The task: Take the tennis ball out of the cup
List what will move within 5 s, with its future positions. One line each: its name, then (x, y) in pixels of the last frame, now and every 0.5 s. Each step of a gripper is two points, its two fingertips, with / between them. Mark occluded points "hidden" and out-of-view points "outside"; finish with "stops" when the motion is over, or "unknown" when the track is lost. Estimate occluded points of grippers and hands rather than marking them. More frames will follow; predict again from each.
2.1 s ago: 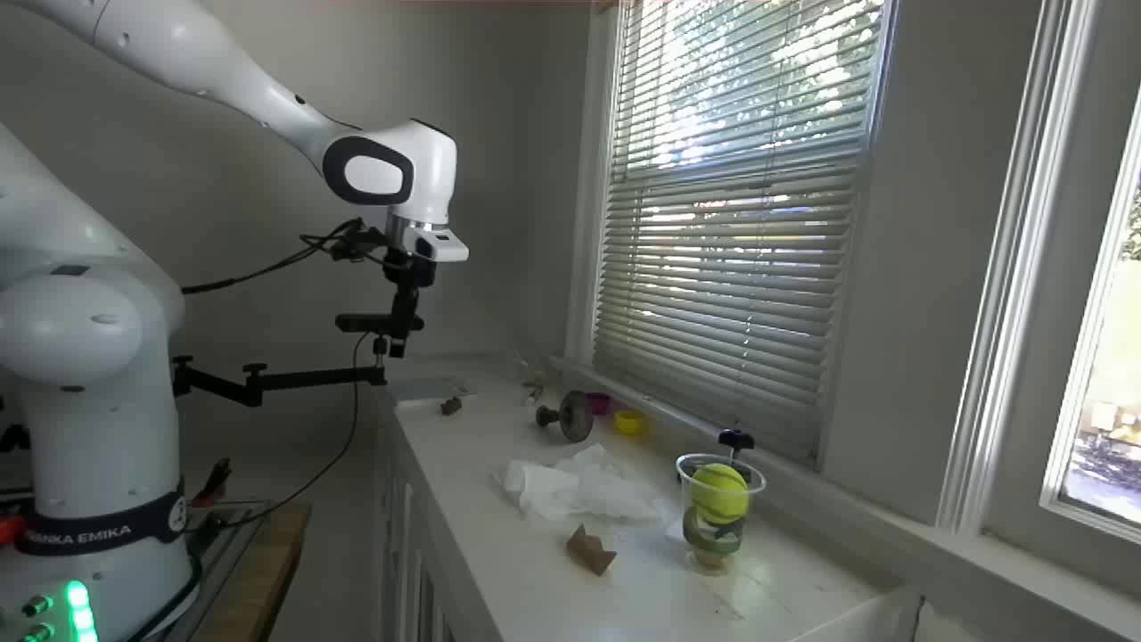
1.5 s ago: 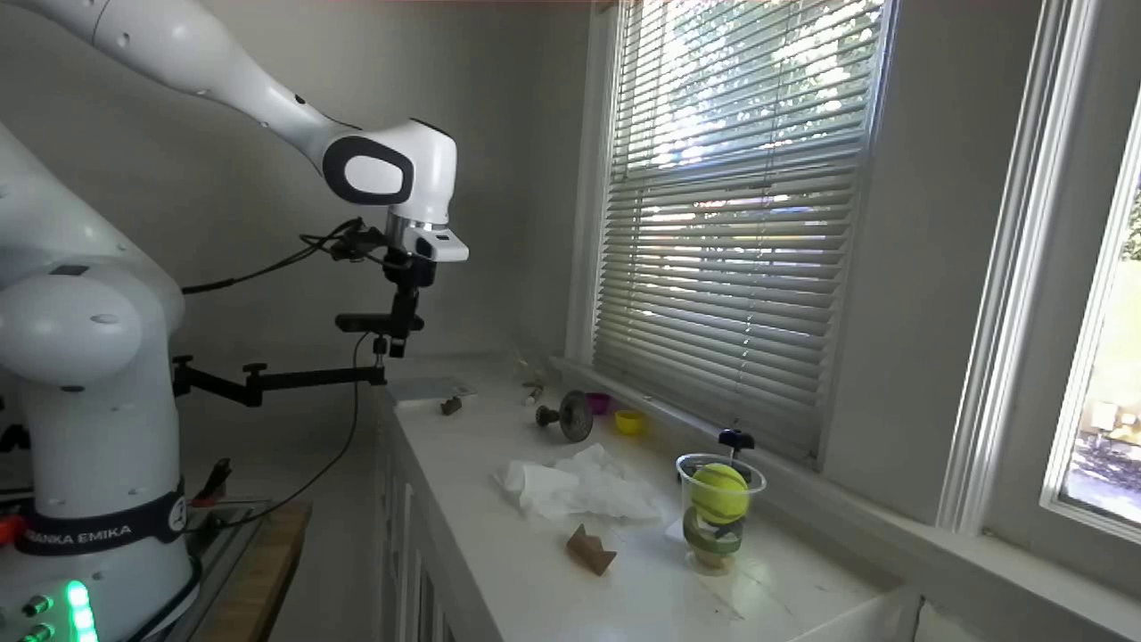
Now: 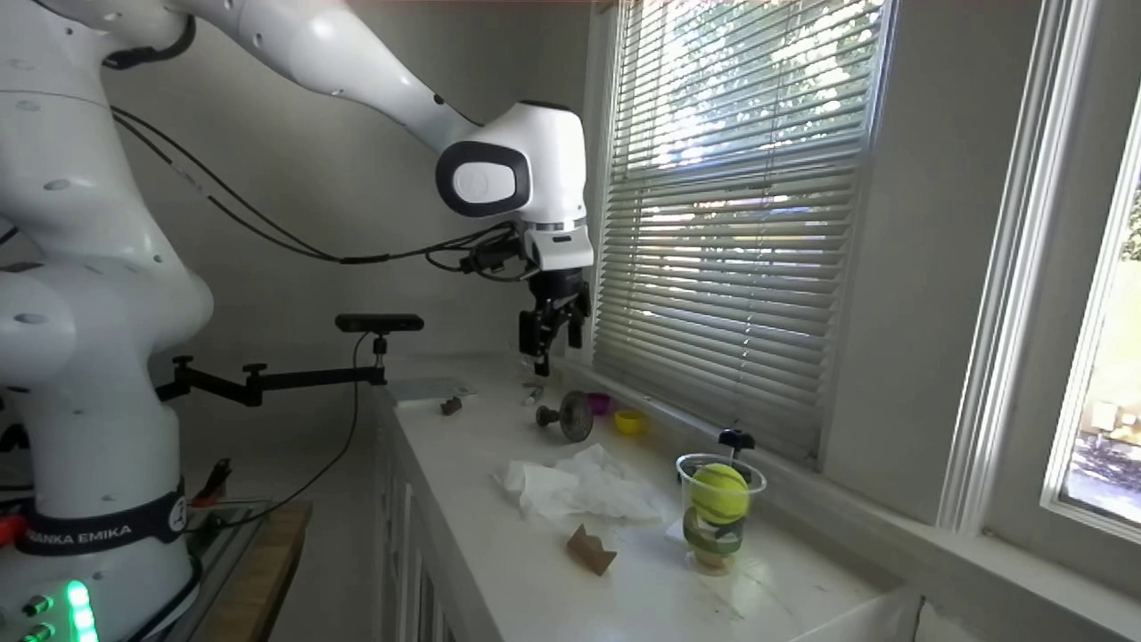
gripper: (543, 374)/(573, 349) (617, 419)/(656, 392) (682, 415)/(717, 390) (686, 457)/(726, 435) (702, 471)/(744, 455) (705, 468)/(740, 456) (698, 471)/(731, 461) (702, 470)/(733, 461) (706, 474)/(738, 465) (708, 483)/(742, 475) (701, 488)/(733, 482)

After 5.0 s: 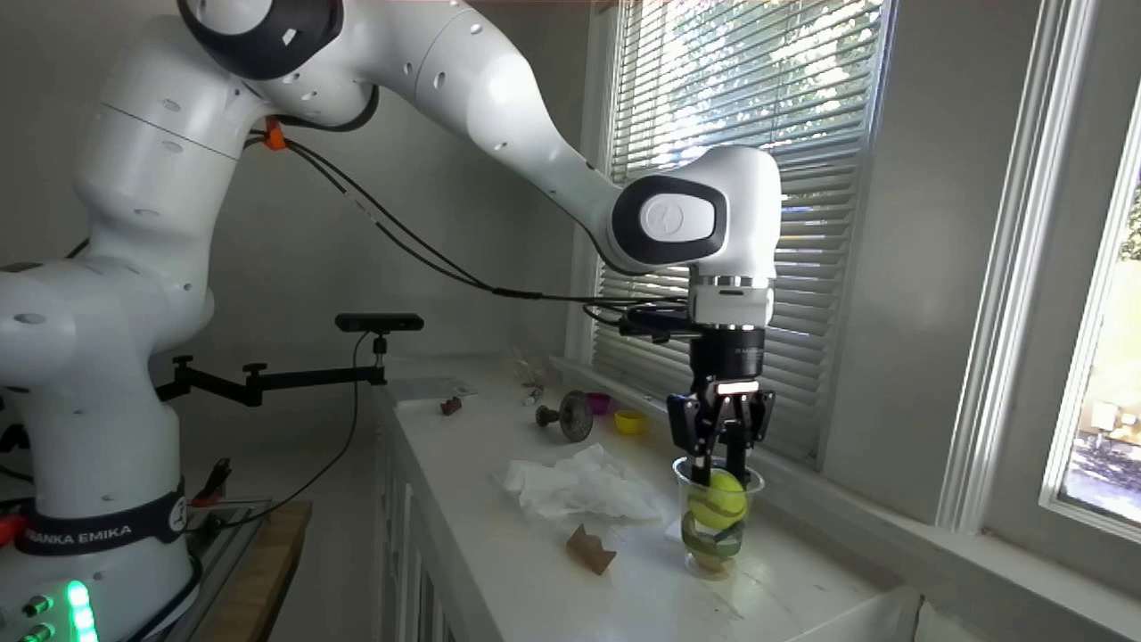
yellow tennis ball: (717, 499) (718, 499) (752, 446) (737, 350) (682, 332) (625, 390) (638, 427) (641, 455) (624, 467) (608, 464) (604, 464)
gripper: (701, 488)/(733, 482) (705, 488)/(736, 482) (740, 440)/(773, 432) (737, 326)/(760, 315) (665, 303)/(679, 293) (602, 378)/(613, 370) (648, 419)/(656, 407) (639, 447)/(650, 437) (618, 456)/(632, 448) (602, 452)/(619, 445) (599, 452)/(616, 445)

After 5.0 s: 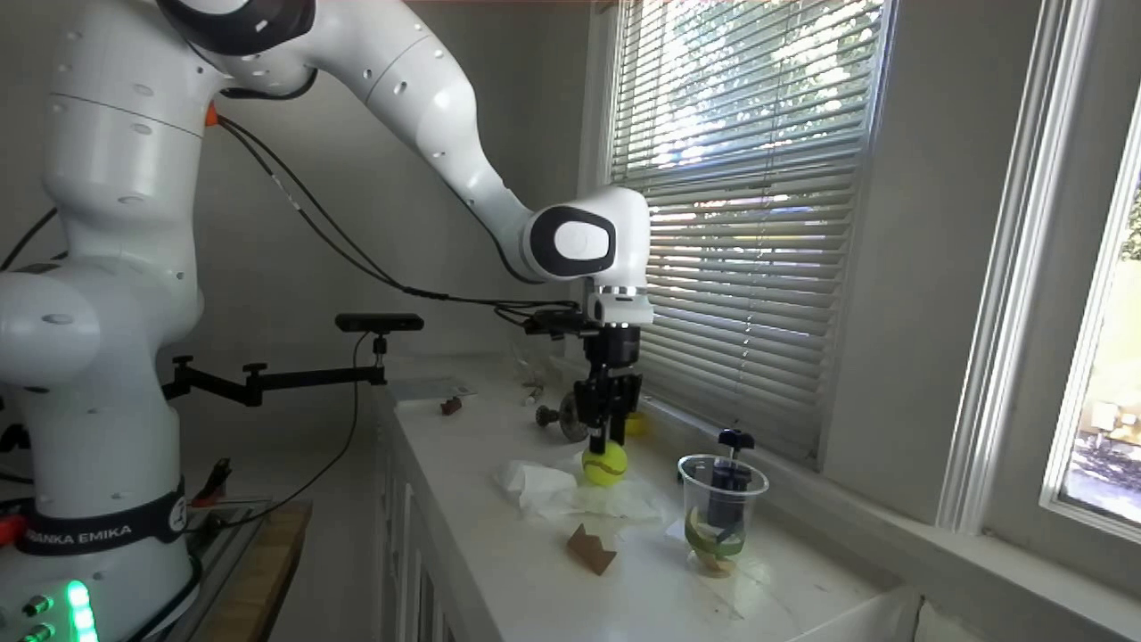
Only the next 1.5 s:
gripper: (599, 452)/(616, 445) (594, 458)/(611, 451) (590, 450)/(616, 440) (580, 386)/(594, 372)

